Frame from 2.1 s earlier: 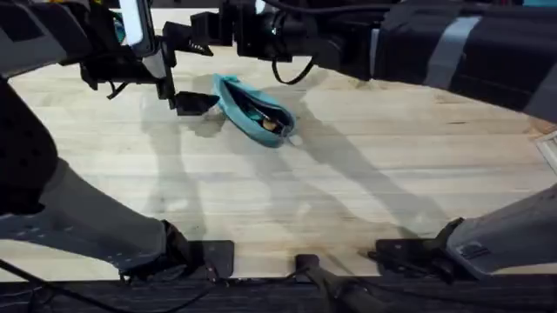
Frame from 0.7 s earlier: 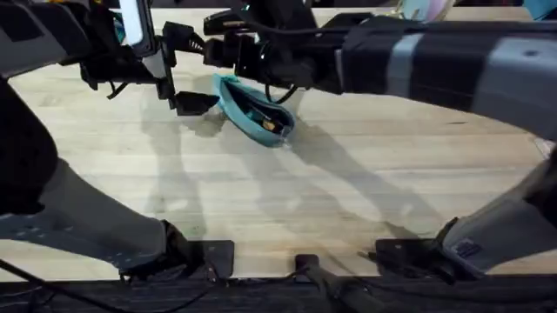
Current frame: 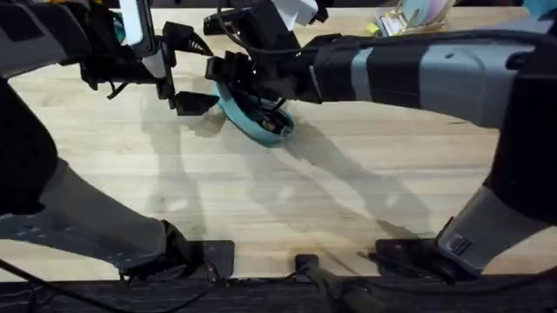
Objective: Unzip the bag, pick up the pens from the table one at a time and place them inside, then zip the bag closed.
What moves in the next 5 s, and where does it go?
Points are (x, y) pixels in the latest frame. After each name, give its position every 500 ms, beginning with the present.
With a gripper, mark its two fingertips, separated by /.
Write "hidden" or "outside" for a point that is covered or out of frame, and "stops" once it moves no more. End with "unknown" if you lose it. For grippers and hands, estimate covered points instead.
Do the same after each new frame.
teal zippered pencil bag: (254, 111) (254, 110) (252, 108) (245, 97) (250, 112) (252, 118) (254, 119) (274, 115) (298, 113) (292, 116) (286, 119)
robot's left gripper: (213, 56)/(221, 96) (213, 56)/(221, 96) (213, 56)/(221, 96) (213, 55)/(221, 95) (213, 55)/(221, 95) (221, 78)/(221, 78) (221, 78)/(221, 78) (234, 72)/(234, 72) (222, 76)/(222, 76) stops
robot's right gripper: (221, 78)/(251, 87) (224, 74)/(243, 81) (234, 74)/(234, 74) (231, 59)/(231, 59) (232, 80)/(232, 80) (232, 81)/(232, 81) (232, 81)/(232, 81) (262, 78)/(262, 78) (304, 70)/(304, 70) (272, 74)/(287, 75) (247, 71)/(289, 74)

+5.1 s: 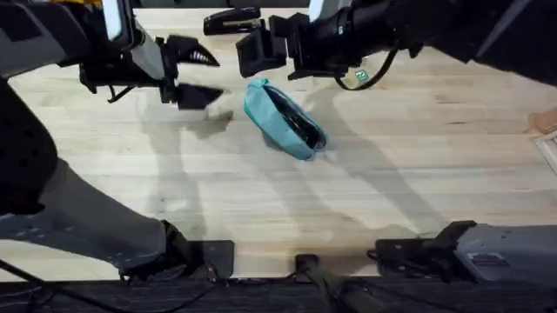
robot's left gripper: (219, 65)/(224, 89) (218, 57)/(226, 97) (245, 60)/(248, 101) (253, 66)/(254, 106) (241, 63)/(244, 103) stops
robot's right gripper: (247, 70)/(290, 74) (249, 60)/(292, 67) (263, 45)/(306, 52) (262, 50)/(304, 56) (260, 64)/(299, 73) (257, 70)/(291, 88) (258, 74)/(283, 89) (265, 80)/(273, 85) (272, 81)/(272, 81) (271, 78)/(272, 78) (265, 74)/(265, 74)

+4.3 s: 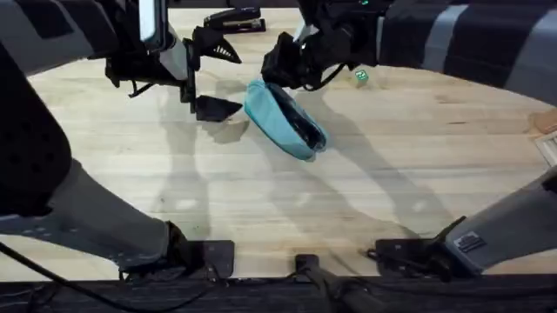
robot's left gripper: (241, 63)/(244, 103) (241, 63)/(244, 103) (241, 63)/(244, 103) (246, 64)/(248, 105) (260, 67)/(259, 109) (259, 85)/(259, 86) (266, 83)/(266, 83) (259, 89)/(259, 89) (259, 89)/(259, 89) (260, 74)/(260, 103) (254, 67)/(254, 107)
robot's right gripper: (271, 80)/(271, 80) (270, 75)/(270, 75) (259, 71)/(259, 71) (259, 69)/(259, 69) (259, 69)/(259, 69) (258, 70)/(258, 70) (282, 78)/(282, 78) (314, 92)/(314, 92) (271, 68)/(311, 63) (264, 50)/(303, 72) (265, 62)/(301, 83)

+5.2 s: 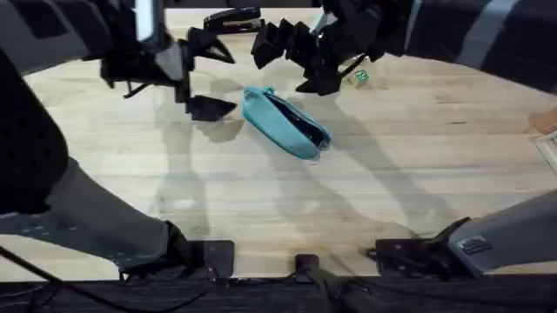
robot's left gripper: (234, 63)/(238, 103) (218, 59)/(226, 98) (218, 59)/(226, 98) (218, 59)/(226, 99) (218, 60)/(226, 99) (218, 60)/(226, 99) (223, 61)/(230, 100) (245, 67)/(248, 107) (252, 73)/(256, 108) (262, 83)/(262, 105) (261, 95)/(261, 95)
robot's right gripper: (264, 65)/(299, 86) (256, 70)/(287, 98) (254, 74)/(277, 95) (257, 83)/(271, 95) (263, 88)/(263, 88) (257, 77)/(257, 77) stops

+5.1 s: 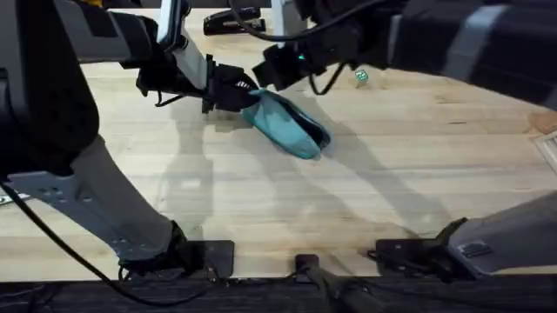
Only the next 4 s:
robot's left gripper: (261, 95)/(261, 95) (262, 95)/(262, 95) (263, 95)/(263, 95) (265, 95)/(265, 95) (264, 94)/(264, 94) (261, 76)/(263, 110) (260, 73)/(261, 110) (234, 39)/(240, 83) outside/(224, 42)
robot's right gripper: (264, 77)/(264, 76) (304, 106)/(304, 106) (345, 124)/(345, 124) (346, 149)/(346, 149) (335, 126)/(372, 107) (344, 106)/(386, 85) stops

